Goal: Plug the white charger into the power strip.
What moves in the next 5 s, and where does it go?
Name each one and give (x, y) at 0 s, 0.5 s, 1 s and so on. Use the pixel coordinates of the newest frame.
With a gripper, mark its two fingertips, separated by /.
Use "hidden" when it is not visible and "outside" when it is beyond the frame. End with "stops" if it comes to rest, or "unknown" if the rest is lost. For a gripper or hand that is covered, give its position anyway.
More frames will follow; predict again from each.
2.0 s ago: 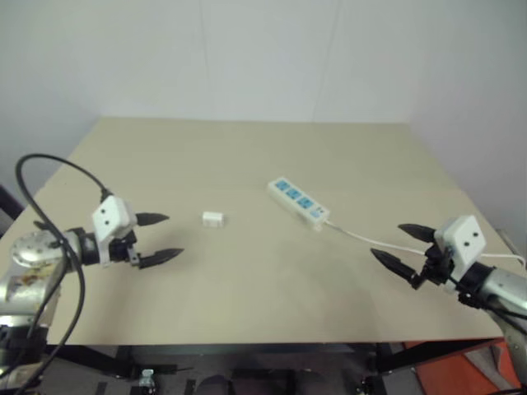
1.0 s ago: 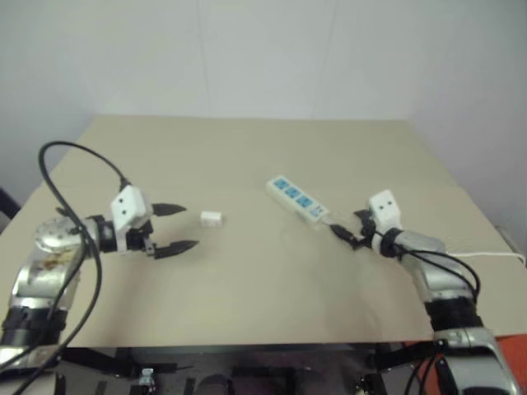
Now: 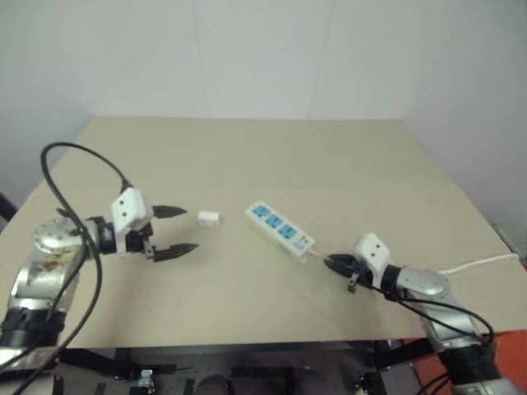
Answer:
white and blue power strip: (280, 230) (281, 230) (284, 230) (278, 233) (274, 243) (271, 256) (265, 264) (262, 267) (264, 267) stops
left gripper: (187, 211)/(199, 245) (193, 211)/(204, 244) (198, 211)/(207, 245) (198, 212)/(208, 246) (203, 210)/(207, 244) (209, 207)/(205, 242) (217, 197)/(208, 229) (231, 189)/(223, 217) (221, 197)/(213, 223) (221, 207)/(214, 231) (221, 212)/(217, 229)
right gripper: (327, 256)/(323, 260) (339, 227)/(318, 245) (310, 226)/(289, 242) (303, 235)/(279, 252) (298, 239)/(281, 261) (296, 246)/(285, 274) (290, 252)/(282, 283) (288, 256)/(278, 286) (289, 258)/(279, 288) stops

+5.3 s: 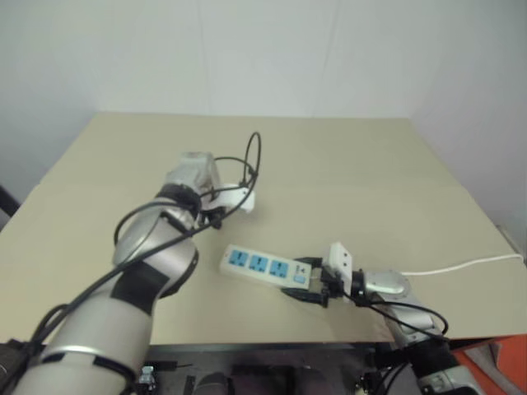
white and blue power strip: (266, 267) (264, 267) (265, 266) (263, 268) (257, 270) (254, 271) stops
white charger: (213, 217) (252, 153) (255, 163) (250, 194) (253, 211) (260, 235) (268, 253) (271, 261) (270, 264) stops
left gripper: (221, 216)/(219, 228) (260, 148)/(262, 160) (265, 152)/(267, 163) (261, 181)/(262, 193) (263, 199)/(264, 212) (271, 222)/(270, 235) (278, 242)/(277, 254) (280, 250)/(281, 261) (278, 253)/(279, 265) (275, 255)/(276, 267) (271, 254)/(272, 278)
right gripper: (291, 259)/(281, 290) (290, 259)/(279, 288) (290, 254)/(282, 284) (287, 253)/(282, 285) (282, 255)/(277, 287) (278, 256)/(274, 287) stops

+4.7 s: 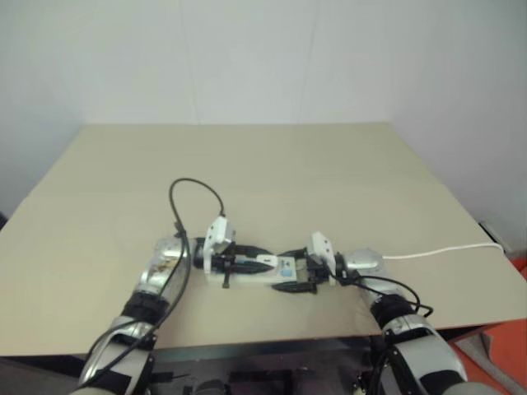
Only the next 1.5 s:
left gripper: (274, 255)/(275, 267) (269, 253)/(270, 285) (231, 190)/(230, 225) (213, 207)/(214, 237)
right gripper: (276, 255)/(271, 286) (275, 255)/(270, 286) (277, 254)/(273, 288) (343, 243)/(338, 276)

